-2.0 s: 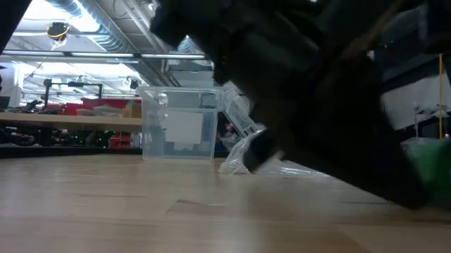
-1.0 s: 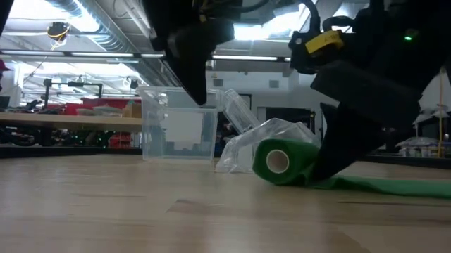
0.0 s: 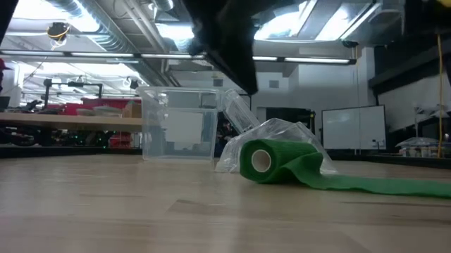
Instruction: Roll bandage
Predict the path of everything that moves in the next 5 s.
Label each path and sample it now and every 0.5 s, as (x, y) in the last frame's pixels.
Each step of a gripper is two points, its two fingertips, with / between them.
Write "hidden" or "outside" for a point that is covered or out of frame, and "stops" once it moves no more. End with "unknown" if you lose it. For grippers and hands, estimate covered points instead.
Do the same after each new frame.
green bandage roll: (280, 162) (280, 162) (282, 162) (314, 165) (346, 167) (372, 168) (389, 168) (403, 169) stops
robot's left gripper: (254, 92)/(254, 92) (256, 129)/(256, 129) (251, 138)/(251, 138) (265, 148)/(265, 148) (313, 143)/(313, 143) (321, 135)/(321, 135) (337, 158)/(337, 158) (349, 148)/(349, 148) (338, 151)/(338, 151) (365, 134)/(365, 134) (362, 130)/(362, 130)

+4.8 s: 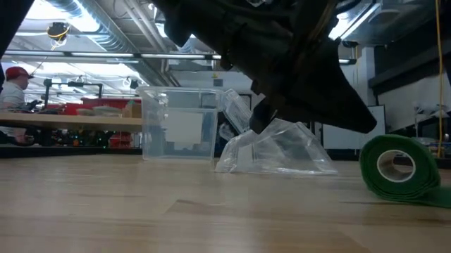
green bandage roll: (400, 169) (400, 169) (381, 170) (310, 168) (263, 165) (270, 166) (284, 167) (314, 167) (343, 167) (346, 167) (416, 172)
robot's left gripper: (368, 127)/(368, 127) (334, 152)/(334, 152) (337, 156)/(337, 156) (262, 174)/(262, 174) (203, 155)/(203, 155) (241, 147)/(241, 147) (257, 172)/(257, 172) (281, 165)/(281, 165) (347, 115)/(347, 115) (286, 152)/(286, 152) (353, 180)/(353, 180)
robot's right gripper: outside outside (394, 190)/(395, 190) (325, 178)/(325, 178) (319, 178)/(319, 178) (403, 199)/(403, 198) (429, 198)/(429, 198) outside outside outside outside

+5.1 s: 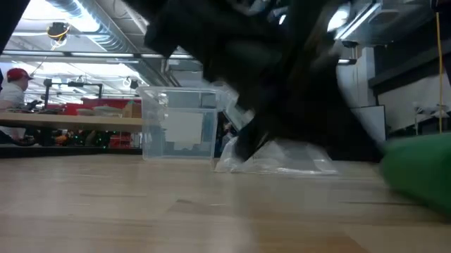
robot's left gripper: (378, 156)/(378, 156) (439, 87)/(439, 87) (433, 83)/(439, 77) (419, 91)/outside (329, 97)/(338, 82) (295, 125)/(299, 111) (273, 140)/(272, 134) (216, 140)/(217, 139) (215, 140)/(217, 140) (203, 105)/(204, 104) (173, 30)/(173, 27)

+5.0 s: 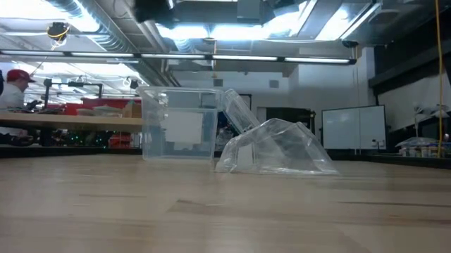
clear plastic zip bag: (276, 149) (276, 149) (276, 149) (276, 149) (276, 149) (276, 149) (277, 149) (282, 148) (290, 148) (294, 150) (294, 150)
robot's left gripper: (173, 30)/(173, 27) (151, 57)/(151, 54) (178, 86)/(179, 83) (208, 118)/(210, 115) (218, 140)/(220, 137) (222, 140)/(224, 137) (218, 145)/(219, 142) (224, 159)/(232, 149) (235, 149)/(241, 141) (238, 145)/(238, 145) (235, 148)/(240, 142)

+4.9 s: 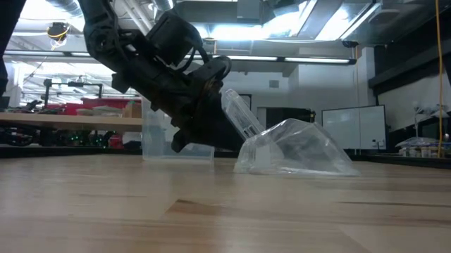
clear plastic zip bag: (294, 150) (294, 150) (297, 149) (308, 149) (317, 150) (325, 151) (332, 151) (342, 152) (355, 152) (365, 150) (368, 140)
robot's left gripper: (236, 148)/(239, 143) (240, 142)/(246, 133) (242, 156)/(249, 148) (256, 142)/(260, 137) (257, 141)/(260, 137) (259, 155)/(267, 146) (272, 144)/(275, 140) (269, 152)/(275, 144) (283, 149)/(289, 141) (307, 157)/(312, 151) (321, 149)/(322, 148)

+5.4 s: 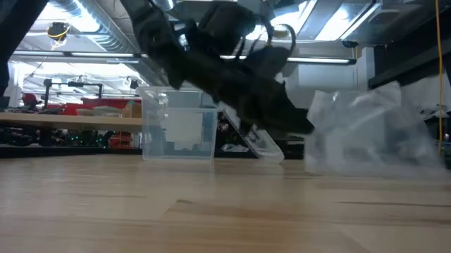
green bandage roll: hidden hidden (440, 167) (438, 168) (435, 169) (435, 169) (430, 170) (421, 171) stops
clear plastic zip bag: (369, 131) (263, 93) (207, 78) (168, 83) (126, 90) (123, 102) (133, 106) (140, 98) (146, 94) (147, 100) (147, 104)
robot's left gripper: (310, 129)/(310, 129) (224, 69)/(224, 69) (166, 50)/(166, 50) (146, 40)/(146, 40) (64, 43)/(64, 43) (82, 79)/(82, 79) (88, 80)/(88, 80) (94, 70)/(94, 70) (97, 66)/(97, 66) (103, 61)/(103, 61) (106, 58)/(106, 58)
robot's right gripper: outside outside outside outside (277, 5)/(285, 38) outside/(196, 1) outside/(201, 10) (216, 27)/(224, 55) (234, 71)/(239, 92) (239, 79)/(243, 100) (237, 106)/(238, 112)

